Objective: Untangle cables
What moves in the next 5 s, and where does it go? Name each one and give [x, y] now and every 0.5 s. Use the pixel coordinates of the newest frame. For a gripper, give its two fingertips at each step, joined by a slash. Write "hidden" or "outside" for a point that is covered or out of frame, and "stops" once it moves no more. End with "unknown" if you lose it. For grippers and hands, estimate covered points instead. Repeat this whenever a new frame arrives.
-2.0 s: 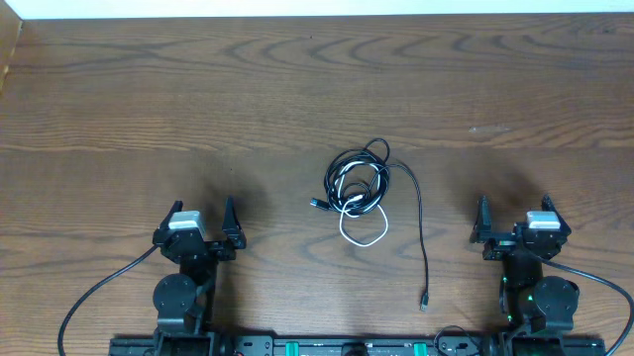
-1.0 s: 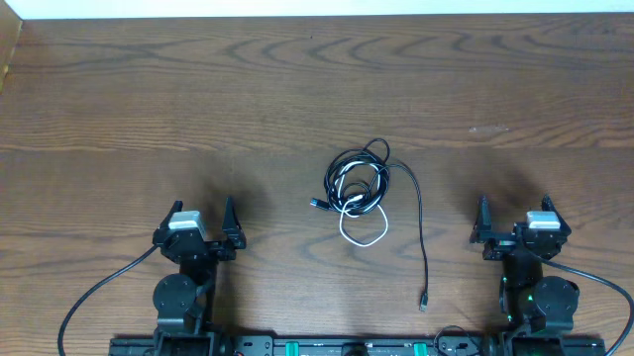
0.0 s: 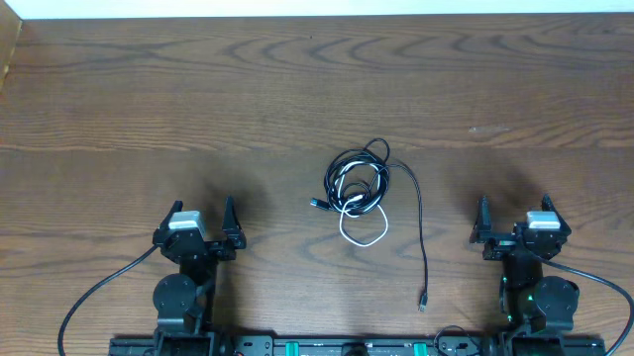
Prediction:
robot's left gripper: [182, 203]/[229, 199] [182, 203]/[229, 199] [182, 203]/[229, 199] [182, 203]/[229, 199] [178, 203]/[227, 200] [168, 199]/[220, 196] [196, 185]/[245, 191] [226, 198]/[269, 209] [227, 203]/[269, 211] [228, 202]/[269, 206] [218, 206]/[261, 202]

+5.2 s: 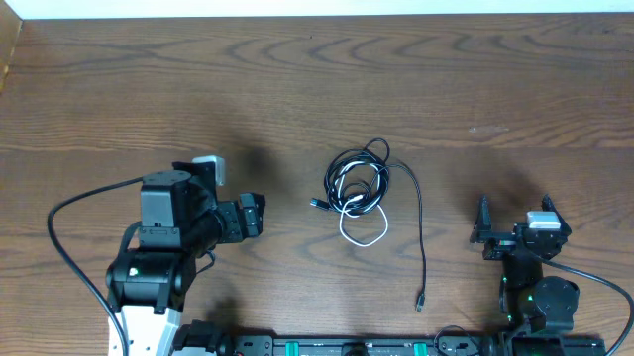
robot's left gripper: [220, 204]/[263, 200] [247, 196]/[290, 200] [268, 192]/[309, 197] [294, 168]/[335, 179] [303, 168]/[342, 177] [306, 169]/[344, 177] [315, 175]/[347, 183] [312, 174]/[342, 182] [328, 181]/[342, 185] [333, 183]/[336, 183] [334, 183]/[335, 183]

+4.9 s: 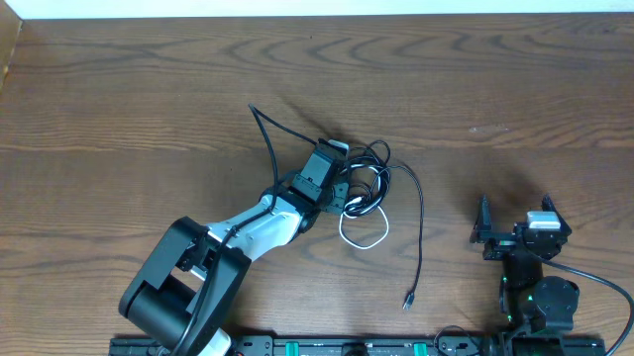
black cable: [369, 190] [368, 190] [363, 181] [359, 172] [358, 166] [358, 160] [358, 161] stops
white cable: [362, 205] [362, 205] [354, 191] [346, 178] [346, 171] stops
robot's left gripper: [334, 183]/[335, 183] [334, 181]/[336, 182] [336, 164]/[337, 164] [325, 157]/[327, 158] [322, 155]/[324, 156] [322, 152]/[324, 152] [321, 156]/[323, 156] stops

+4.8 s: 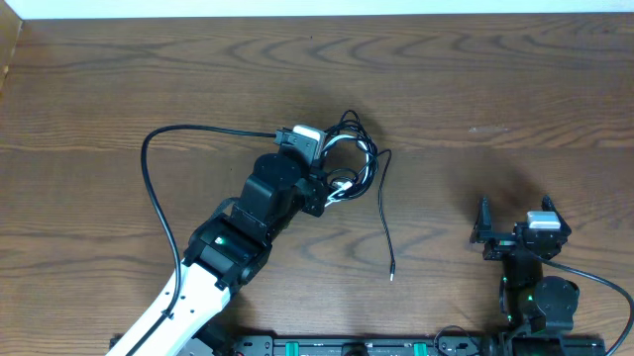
black cable: [356, 166] [352, 160] [353, 171] [356, 184] [364, 189] [365, 185] [366, 180] [371, 182] [374, 185] [374, 189] [360, 197]
white cable: [344, 170] [346, 171] [350, 179] [355, 188] [361, 191] [363, 186] [366, 180] [370, 183] [374, 186] [375, 189] [367, 192]
robot's left gripper: [320, 158]/[322, 159] [320, 158]/[322, 158] [325, 171]/[326, 170] [330, 178]/[331, 178] [336, 181]/[337, 180] [340, 170]/[341, 170] [341, 169]/[342, 168] [345, 172]/[346, 171] [352, 178]/[353, 177] [357, 182]/[358, 181] [330, 190]/[332, 190]
robot's right gripper: [483, 198]/[541, 199] [483, 198]/[541, 199] [480, 198]/[537, 198] [440, 217]/[452, 215] [431, 229]/[444, 217] [443, 213]/[459, 201] [415, 199]/[419, 198] [368, 214]/[377, 216] [372, 203]/[379, 206] [375, 206]/[375, 206] [405, 181]/[405, 181]

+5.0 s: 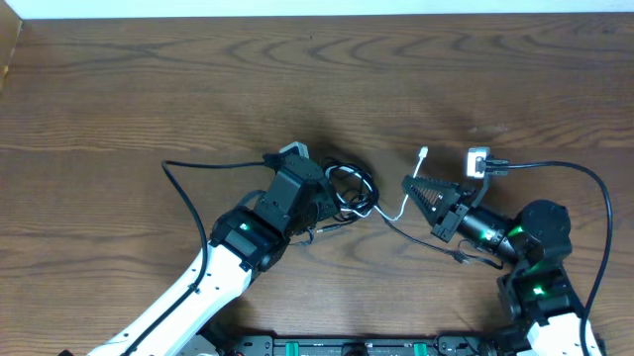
black cable: [360, 197] [365, 170] [391, 173] [391, 173] [396, 175] [401, 178] [402, 181] [403, 184] [404, 183] [407, 185] [410, 193]
white cable: [367, 192] [374, 177] [394, 178] [388, 182] [390, 184] [393, 186] [394, 190] [395, 192] [396, 191] [399, 194] [402, 201]
robot's left gripper: [330, 190]/[332, 190] [343, 158]/[344, 157] [369, 160]/[370, 159] [377, 166]/[378, 166] [388, 183]/[389, 184] [384, 180]/[385, 182] [383, 183]/[384, 185] [385, 186]/[386, 188] [386, 184]/[387, 186] [388, 183]/[390, 185] [398, 196]/[399, 197]
robot's right gripper: [405, 181]/[405, 181] [408, 211]/[408, 211] [408, 208]/[422, 210] [423, 193]/[451, 199] [430, 182]/[447, 185] [416, 192]/[425, 192] [413, 188]/[419, 188] [413, 186]/[418, 187] [406, 191]/[419, 195] [416, 188]/[431, 201] [423, 188]/[426, 191]

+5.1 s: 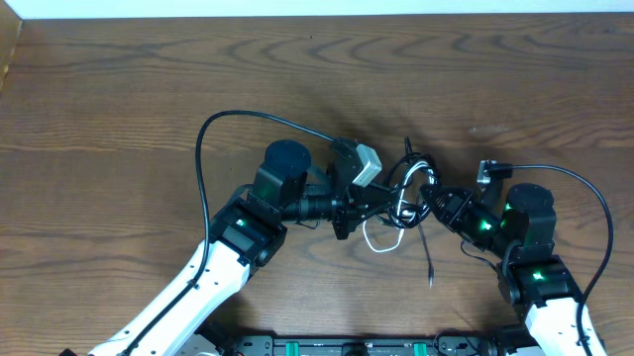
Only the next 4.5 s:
black cable: [410, 195] [403, 185] [399, 185] [396, 195] [391, 199] [387, 179] [376, 158] [348, 158] [362, 172] [372, 181]
white cable: [402, 203] [397, 196] [396, 196] [393, 206] [385, 207] [379, 183] [370, 161] [352, 169] [367, 180] [374, 192]
robot's left gripper: [397, 196]/[398, 198] [357, 181]/[359, 182] [342, 170]/[363, 182] [359, 179]/[378, 201] [369, 181]/[371, 182] [371, 150]/[372, 151] [341, 126]/[343, 127] [314, 149]/[316, 148] [334, 174]/[335, 173] [348, 175]/[349, 174]
robot's right gripper: [424, 189]/[424, 190] [424, 185]/[424, 185] [422, 188]/[423, 188] [410, 201]/[410, 201] [407, 206]/[407, 206] [398, 222]/[402, 215] [402, 211]/[419, 199] [401, 201]/[412, 198] [410, 201]/[419, 204] [414, 203]/[424, 205]

